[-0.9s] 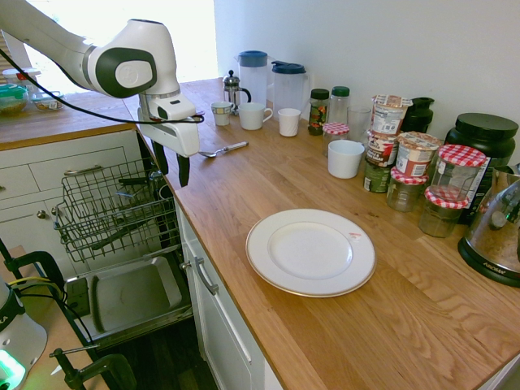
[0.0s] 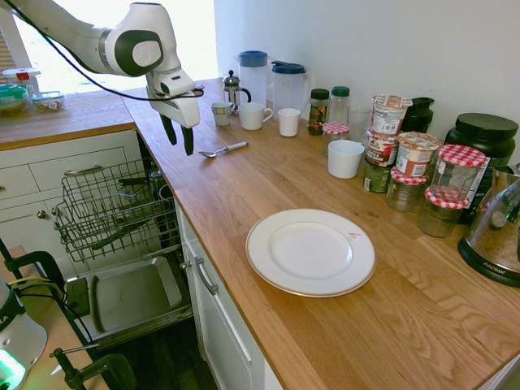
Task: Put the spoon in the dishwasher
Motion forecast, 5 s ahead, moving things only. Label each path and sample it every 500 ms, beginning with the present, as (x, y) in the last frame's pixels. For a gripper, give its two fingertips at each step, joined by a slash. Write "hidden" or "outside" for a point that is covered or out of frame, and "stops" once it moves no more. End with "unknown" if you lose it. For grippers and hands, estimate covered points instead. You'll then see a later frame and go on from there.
metal spoon: (223, 149) (223, 149) (223, 149) (223, 149) (223, 149) (223, 149) (223, 149) (215, 144) (188, 126) (147, 118) (96, 147)
gripper: (193, 151)/(178, 142) (212, 141)/(199, 133) (221, 149)/(210, 141) (225, 154)/(214, 145) (228, 155)/(217, 147) (228, 156)/(218, 148) (224, 154)/(218, 150) (219, 152)/(217, 151) (208, 130)/(208, 130) (143, 117)/(142, 117) (90, 147)/(90, 147)

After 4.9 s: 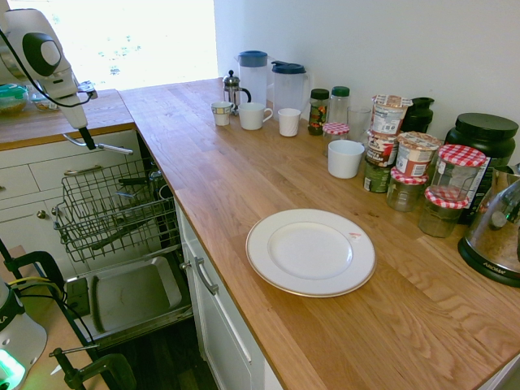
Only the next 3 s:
metal spoon: (97, 145) (88, 157) (95, 183) (105, 209) (110, 221) (117, 228) (118, 232)
gripper: (95, 144)/(95, 144) (81, 158)/(81, 158) (80, 189)/(80, 189) (97, 213)/(97, 212) (105, 223)/(105, 222) (111, 227)/(111, 227) (110, 227)/(110, 226)

